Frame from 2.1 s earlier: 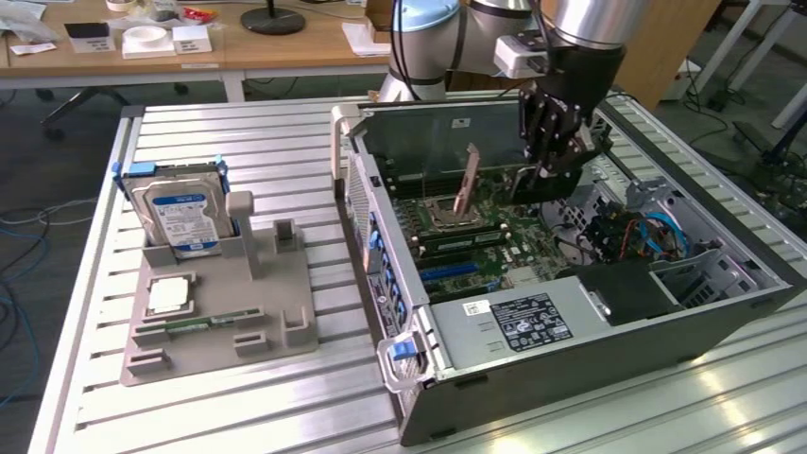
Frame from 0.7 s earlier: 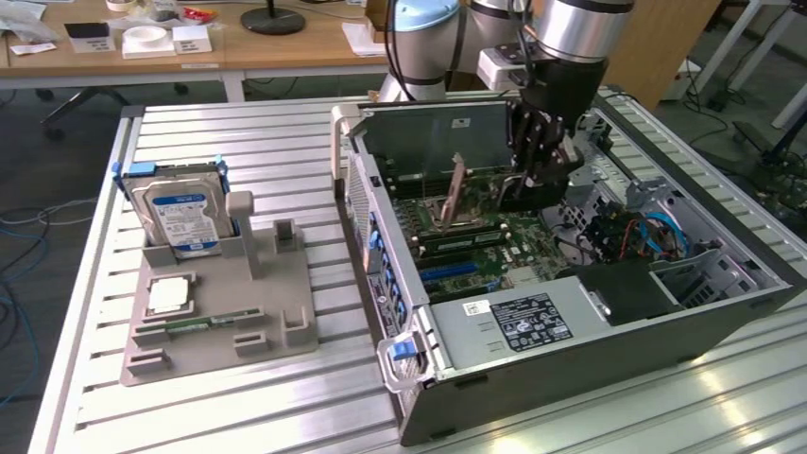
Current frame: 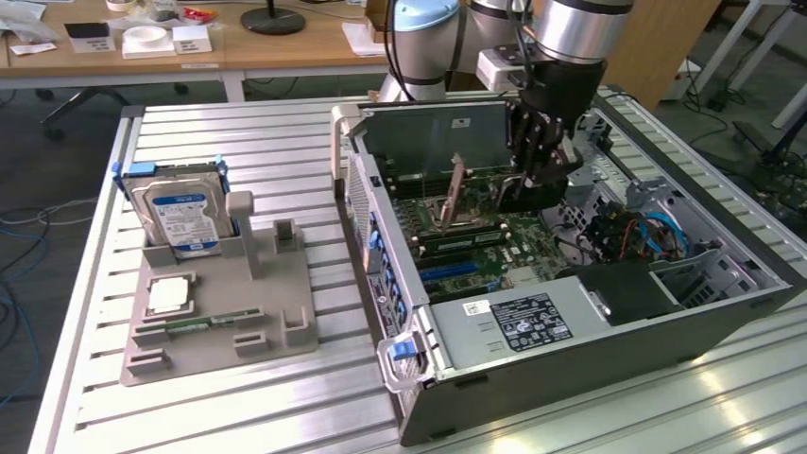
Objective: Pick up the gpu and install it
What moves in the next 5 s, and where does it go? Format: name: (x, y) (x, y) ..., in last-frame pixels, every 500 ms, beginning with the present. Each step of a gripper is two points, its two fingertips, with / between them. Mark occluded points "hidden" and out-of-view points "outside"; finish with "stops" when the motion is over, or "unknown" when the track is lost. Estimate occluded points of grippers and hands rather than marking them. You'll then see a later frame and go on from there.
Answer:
graphics card with metal bracket: (506, 194) (502, 197) (499, 199) (498, 201) (497, 202) (496, 203) (495, 204) stops
gripper: (516, 187)/(522, 196) (513, 189)/(519, 198) (510, 191)/(516, 200) (509, 192)/(515, 201) (508, 195)/(513, 204) (506, 196)/(512, 204) stops

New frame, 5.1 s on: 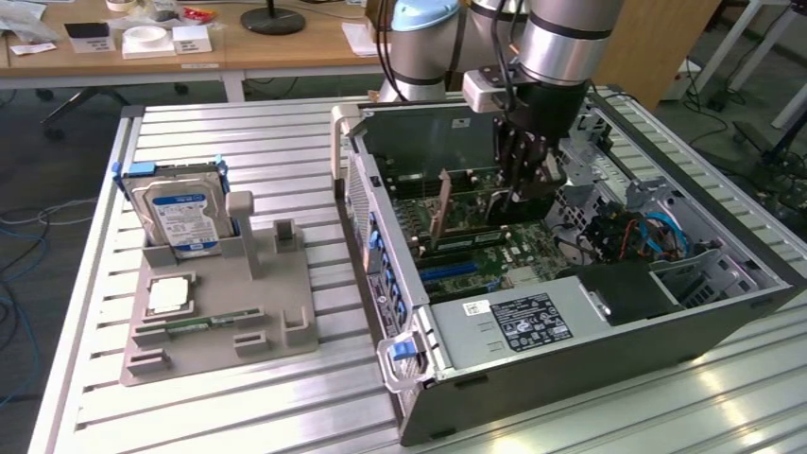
graphics card with metal bracket: (492, 209) (491, 210) (490, 211) (489, 212) (487, 213) (486, 215) (485, 217) (483, 220) (482, 222) stops
gripper: (504, 200)/(510, 209) (502, 202)/(508, 211) (502, 202)/(507, 211) (500, 204)/(506, 213) (499, 205)/(504, 214) (497, 207)/(503, 216) (496, 209)/(501, 218) (495, 211)/(501, 220) (492, 215)/(498, 224) stops

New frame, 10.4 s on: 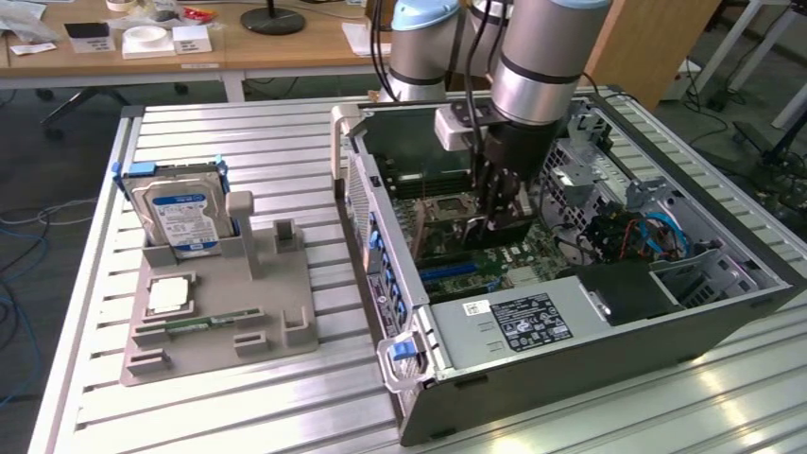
graphics card with metal bracket: (469, 235) (466, 236) (463, 238) (461, 240) (459, 242) (458, 242) (456, 242) stops
gripper: (481, 226)/(486, 236) (477, 228)/(482, 238) (475, 230)/(480, 240) (473, 231)/(478, 241) (472, 233)/(476, 243) (470, 234)/(475, 244) (468, 234)/(473, 244) (466, 237)/(470, 247) stops

